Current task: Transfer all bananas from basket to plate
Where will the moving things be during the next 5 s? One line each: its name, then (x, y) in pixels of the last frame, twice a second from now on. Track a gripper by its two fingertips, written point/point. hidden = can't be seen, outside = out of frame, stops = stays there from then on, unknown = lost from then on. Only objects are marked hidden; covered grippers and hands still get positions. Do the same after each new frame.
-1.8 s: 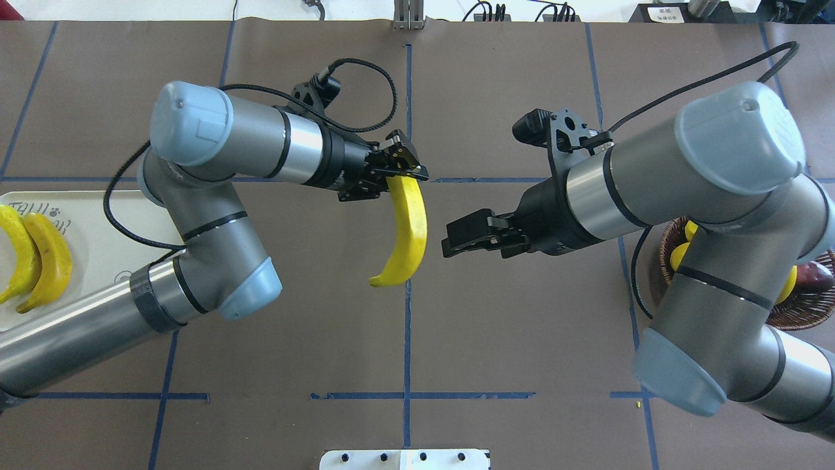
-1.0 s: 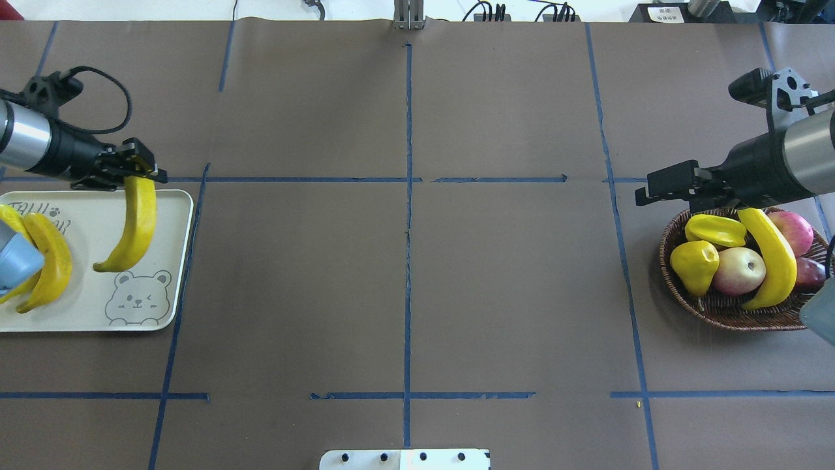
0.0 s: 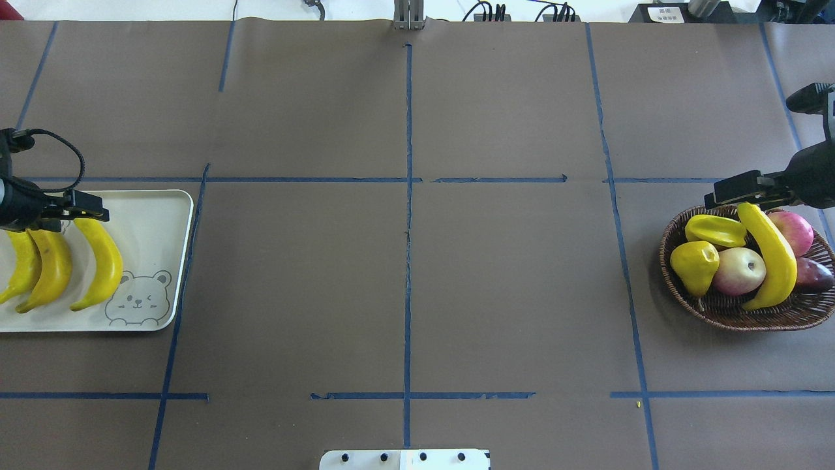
yellow banana: (772, 256) (772, 256) (772, 256) (772, 256) (770, 255) (766, 253) (772, 237) (756, 208) (629, 190) (498, 213) (448, 225)
robot's left gripper: (63, 225)/(105, 216) (72, 214)/(123, 203) (89, 199)/(143, 187) (91, 198)/(145, 186) (91, 197)/(145, 186) (91, 197)/(144, 185) (91, 197)/(144, 186) (101, 195)/(154, 183) (199, 177)/(248, 160) (299, 175)/(344, 150) (362, 179)/(409, 153)
robot's right gripper: (709, 204)/(760, 205) (751, 231)/(805, 227) (781, 256)/(834, 250) (772, 264)/(823, 260) (768, 273)/(816, 269) (770, 270)/(791, 268) (777, 256)/(798, 255) (779, 224)/(799, 223) (626, 207)/(645, 207) (489, 239)/(510, 239) (439, 249)/(462, 249)

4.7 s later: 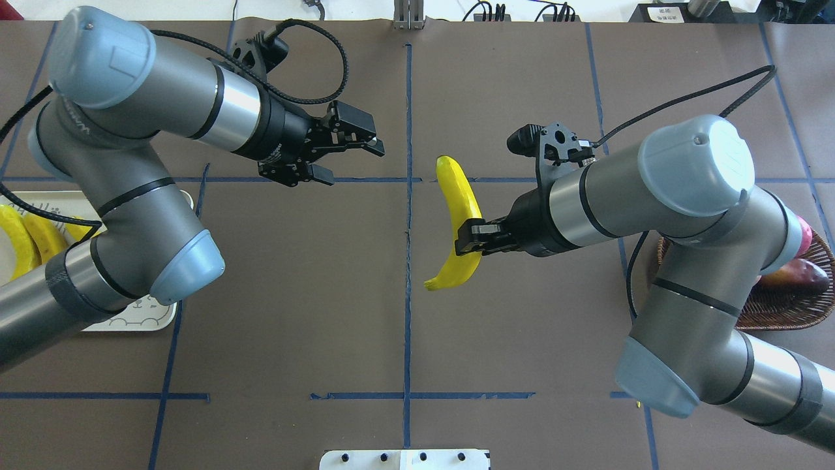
yellow banana: (459, 225) (437, 225) (421, 222) (406, 219) (390, 216) (301, 220) (202, 234) (133, 244) stops
robot's left gripper: (335, 177)/(381, 151) (381, 180)/(429, 154) (418, 203)/(459, 184) (434, 202)/(453, 193) (406, 183)/(424, 173) (270, 176)/(289, 169) (158, 197)/(177, 193) (108, 219)/(148, 211) (89, 209)/(143, 202) outside/(29, 154) outside
robot's right gripper: (458, 248)/(480, 248) (432, 249)/(455, 249) (429, 251)/(452, 251) (429, 250)/(454, 250) (432, 239)/(487, 240) (486, 222)/(541, 226) (530, 196)/(586, 205) (584, 157)/(642, 171) (678, 142)/(742, 141) (831, 135)/outside outside

